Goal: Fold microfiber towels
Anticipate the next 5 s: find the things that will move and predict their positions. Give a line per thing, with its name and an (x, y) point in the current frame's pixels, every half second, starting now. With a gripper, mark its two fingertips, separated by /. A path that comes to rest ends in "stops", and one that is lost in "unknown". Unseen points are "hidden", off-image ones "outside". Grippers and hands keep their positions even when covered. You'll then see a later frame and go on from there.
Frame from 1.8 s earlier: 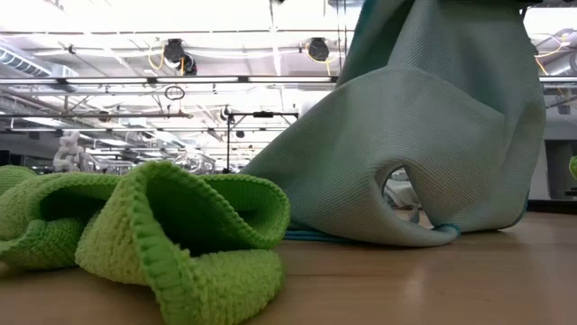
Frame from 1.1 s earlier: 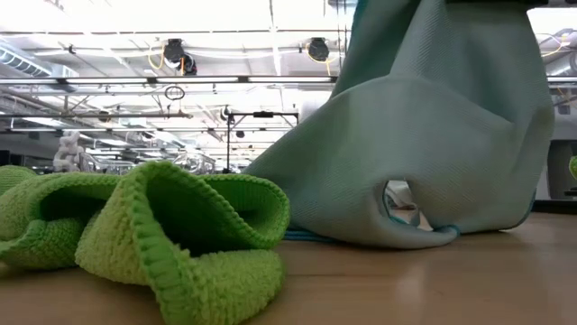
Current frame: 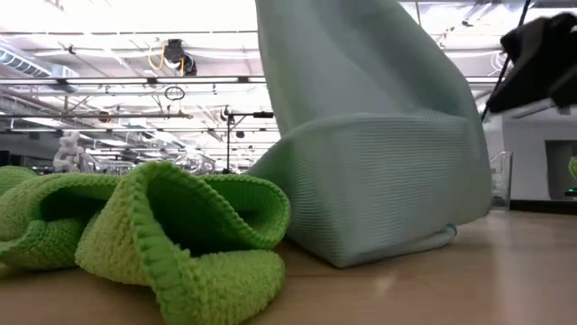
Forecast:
light blue microfiber towel: (371, 126) (370, 126) (380, 122) (401, 123) (421, 125) (442, 126) (383, 122) (356, 126) (365, 135) (345, 135) (329, 130)
green microfiber towel: (140, 235) (140, 235) (140, 235) (140, 235) (140, 235) (140, 235) (95, 233) (79, 221) (86, 221) stops
robot's right gripper: (539, 103)/(489, 110) (519, 202)/(488, 197) (458, 91)/(440, 100) outside outside outside/(442, 5) outside/(479, 24) outside outside outside (563, 98)/(562, 99)

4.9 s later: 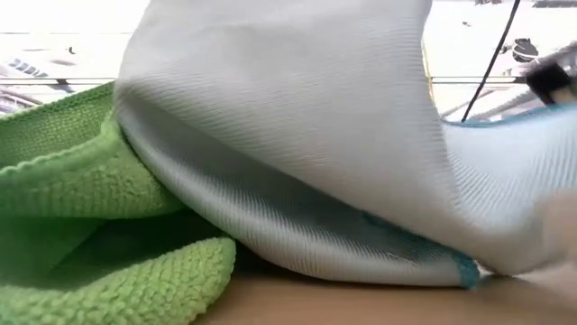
light blue microfiber towel: (329, 135) (328, 109) (327, 82) (315, 92) (300, 110) (317, 117) (329, 121) (330, 128) (335, 143) (343, 161) (345, 175)
green microfiber towel: (86, 221) (93, 229) (100, 236) stops
robot's left gripper: outside outside outside outside (253, 1)/(254, 0) outside outside outside (155, 18)/(154, 17) (101, 21)/(98, 18) (177, 88)/(177, 88)
robot's right gripper: outside outside outside (376, 5)/(376, 5) (366, 3)/(366, 3) (407, 17)/(407, 17) (464, 32)/(464, 32) (530, 41)/(530, 41) (548, 73)/(548, 73) outside (470, 132)/(470, 132)

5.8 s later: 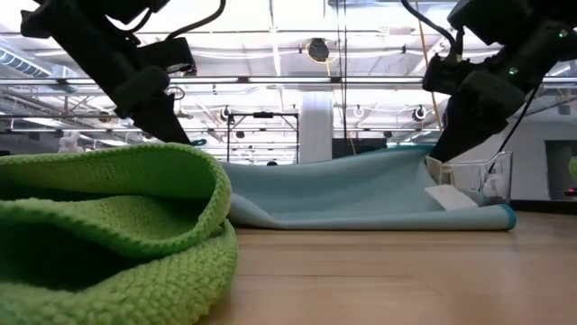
light blue microfiber towel: (347, 197) (347, 205) (347, 213) (347, 215) (347, 216) (345, 215) (339, 211) (335, 209) (335, 208) (335, 208) (333, 204)
robot's left gripper: (193, 152)/(193, 153) (193, 156)/(195, 156) (190, 159)/(197, 159) (177, 150)/(170, 147) (168, 172)/(151, 182) (165, 179)/(148, 189) (166, 169)/(164, 169) (188, 153)/(188, 154) (185, 153)/(184, 153) (190, 145)/(189, 145) (199, 134)/(198, 134)
robot's right gripper: (428, 163)/(428, 163) (421, 178)/(422, 178) (421, 179)/(424, 178) (421, 149)/(416, 161) (409, 113)/(403, 134) (399, 106)/(397, 128) (363, 107)/(368, 126) (248, 120)/(264, 129) (204, 130)/(224, 137) (194, 151)/(215, 159) (214, 168)/(224, 169)

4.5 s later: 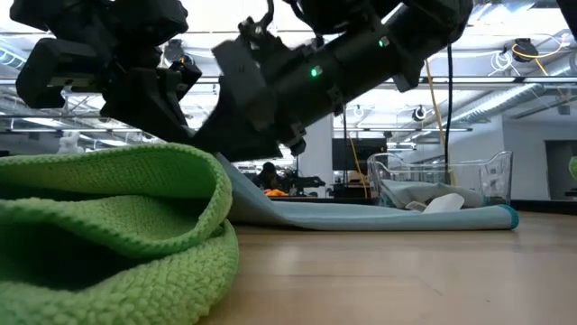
light blue microfiber towel: (335, 208) (333, 204) (329, 199) (325, 189) (326, 179) (326, 179) (325, 179) (325, 179) (321, 172) (309, 158) (295, 131)
robot's left gripper: (190, 145)/(189, 145) (199, 134)/(198, 134) (196, 144)/(186, 148) (210, 136)/(196, 140) (204, 157)/(191, 165) (199, 184)/(185, 195) (201, 200)/(194, 214) (209, 216)/(205, 225) (205, 202)/(205, 202) (184, 103)/(183, 103) (203, 36)/(203, 36)
robot's right gripper: (194, 151)/(215, 159) (214, 168)/(224, 169) (239, 182)/(239, 182) (258, 156)/(258, 156) (271, 136)/(271, 136) (271, 136)/(271, 136) (271, 135)/(271, 135) (271, 135)/(271, 135) (281, 126)/(281, 126) (277, 111)/(277, 111) (287, 69)/(288, 69)

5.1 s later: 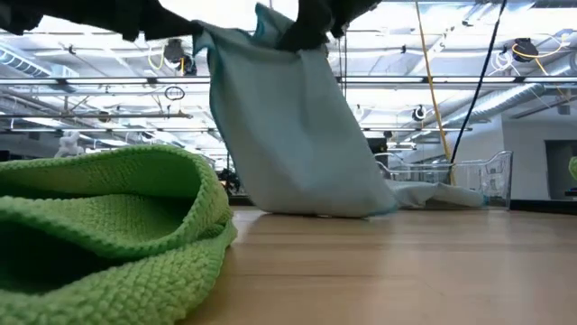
light blue microfiber towel: (293, 125) (288, 116) (324, 127) (360, 139) (337, 144) (318, 132) (332, 116) (362, 130) (371, 139) (380, 149) (386, 162)
robot's left gripper: (203, 28)/(203, 28) (188, 10)/(187, 10) (206, 16)/(206, 15) (242, 45)/(242, 44) (250, 53)/(249, 52) (253, 28)/(253, 28) (231, 10)/(231, 10) (236, 59)/(235, 58) (275, 98)/(275, 98) (268, 37)/(267, 36) (257, 61)/(256, 60)
robot's right gripper: (285, 56)/(286, 56) (303, 51)/(303, 51) (356, 65)/(355, 65) (427, 111)/(427, 111) (393, 108)/(393, 108) (331, 61)/(331, 61) (345, 44)/(345, 45) (397, 102)/(397, 102) (405, 145)/(405, 145) (440, 105)/(440, 105) (509, 127)/(482, 148)

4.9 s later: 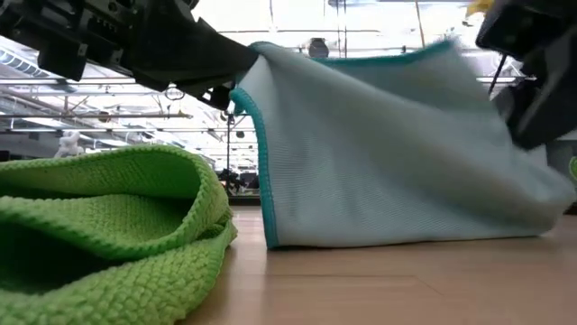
light blue microfiber towel: (388, 158) (379, 176) (356, 187) (356, 215) (362, 215) (388, 215) (388, 216) (385, 209) (376, 169) (332, 125) (307, 109)
green microfiber towel: (97, 239) (97, 239) (97, 240) (94, 253) (93, 253) (88, 253) (88, 253) (88, 251) (92, 245) stops
robot's left gripper: (255, 61)/(255, 60) (258, 62)/(257, 61) (219, 86)/(218, 85) (170, 173)/(168, 173) (173, 174)/(171, 174) (174, 175)/(173, 175) (178, 176)/(176, 176) (179, 176)/(176, 175) (241, 23)/(240, 23) (272, 9)/(272, 9) (274, 2)/(274, 2)
robot's right gripper: (515, 142)/(494, 155) (424, 101)/(413, 124) (400, 125)/(393, 150) (346, 149)/(340, 185) (344, 191)/(344, 223) (399, 122)/(378, 175) (399, 148)/(384, 180) (404, 169)/(396, 184) (380, 87)/(379, 88) (355, 5)/(355, 5) (348, 7)/(348, 8)

